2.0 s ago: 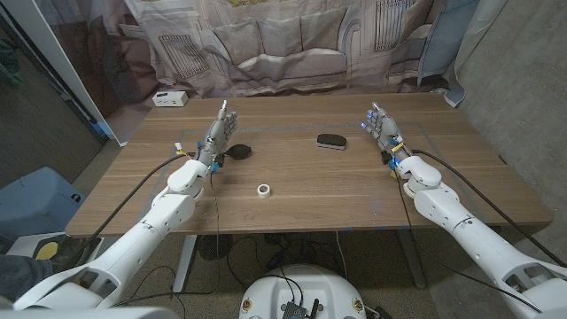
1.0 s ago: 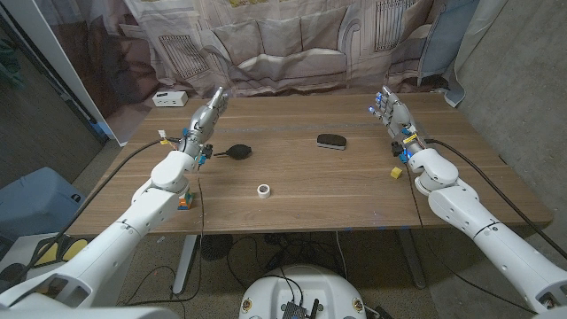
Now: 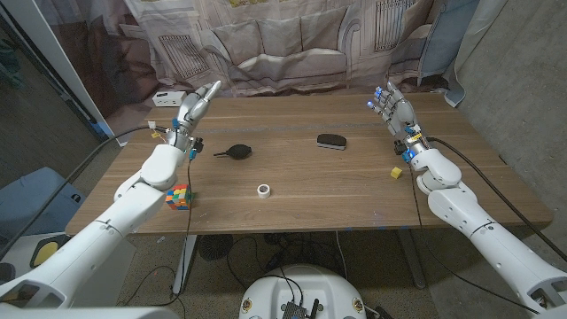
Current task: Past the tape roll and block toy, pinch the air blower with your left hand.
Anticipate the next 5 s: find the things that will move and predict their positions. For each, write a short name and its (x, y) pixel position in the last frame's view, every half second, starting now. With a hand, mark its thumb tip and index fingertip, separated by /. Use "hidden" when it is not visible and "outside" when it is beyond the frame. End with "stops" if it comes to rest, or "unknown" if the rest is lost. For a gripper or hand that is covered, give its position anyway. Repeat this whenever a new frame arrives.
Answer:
left robot hand: (220, 82)/(214, 83) (225, 84)/(215, 80) (230, 92)/(218, 81) (233, 102)/(221, 86) (233, 111)/(220, 93) (232, 118)/(221, 100) (230, 125)/(223, 109) (227, 131)/(223, 114) (227, 135)/(225, 118) (228, 139)/(229, 122) (230, 144)/(233, 127)
right robot hand: (389, 83)/(378, 89) (392, 83)/(381, 89) (395, 84)/(383, 90) (396, 85)/(384, 91) (395, 86)/(384, 92) (395, 86)/(384, 93) (399, 87)/(388, 94) stops

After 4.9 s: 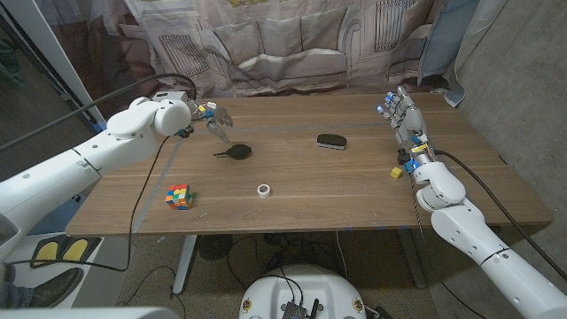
left robot hand: (229, 143)/(232, 126) (235, 150)/(237, 129) (237, 155)/(240, 134) (241, 159)/(244, 137) (242, 159)/(244, 138) (243, 160)/(245, 139) (243, 160)/(246, 140) (244, 160)/(248, 142) (245, 160)/(249, 145) stops

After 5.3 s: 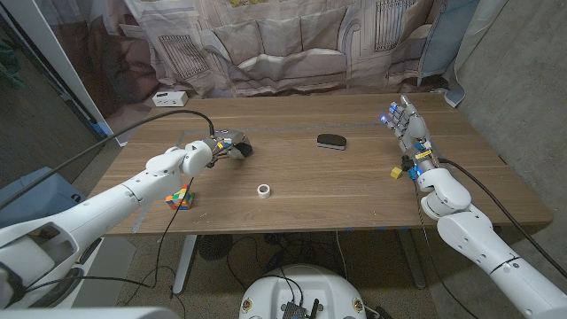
black rubber air blower: (237, 151) (237, 146) (236, 139) (235, 132) (236, 128) (238, 130) (238, 132) stops
left robot hand: (243, 158)/(249, 147) (242, 153)/(248, 142) (241, 147)/(247, 135) (240, 141)/(247, 128) (241, 137)/(248, 124) (242, 137)/(250, 126) (242, 139)/(251, 130) (242, 140)/(252, 131) stops

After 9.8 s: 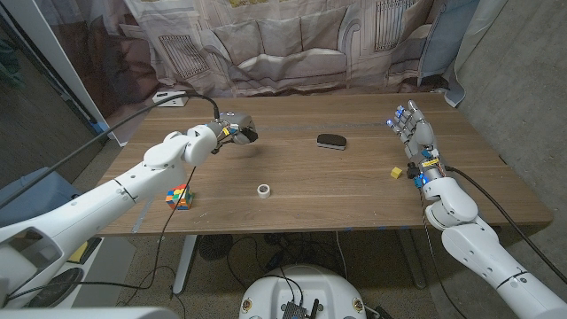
black rubber air blower: (242, 136) (242, 135) (242, 137) (242, 139) (242, 141) (241, 144) (241, 147) (240, 151) stops
left robot hand: (248, 142)/(254, 131) (249, 143)/(254, 131) (249, 145)/(254, 132) (249, 147)/(254, 134) (248, 149)/(254, 136) (248, 152)/(253, 139) (249, 155)/(253, 142) (249, 159)/(253, 146) stops

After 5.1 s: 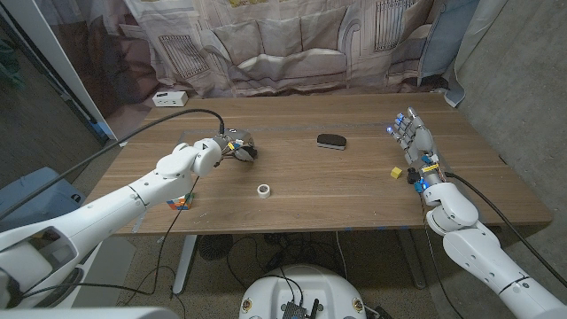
left robot hand: (252, 160)/(254, 148) (252, 160)/(255, 147) (254, 158)/(256, 139) (256, 153)/(254, 134) (254, 147)/(253, 128) (254, 141)/(251, 121) (258, 134)/(251, 116) (262, 126)/(250, 110) (262, 115)/(251, 104) (259, 104)/(250, 97) (254, 98)/(248, 94)
right robot hand: (410, 108)/(400, 115) (409, 107)/(399, 114) (408, 107)/(398, 114) (407, 107)/(397, 114) (407, 106)/(396, 113) (408, 105)/(397, 112) (410, 101)/(396, 109) (412, 98)/(396, 105) (413, 95)/(397, 101) (406, 94)/(392, 99) (399, 95)/(386, 100)

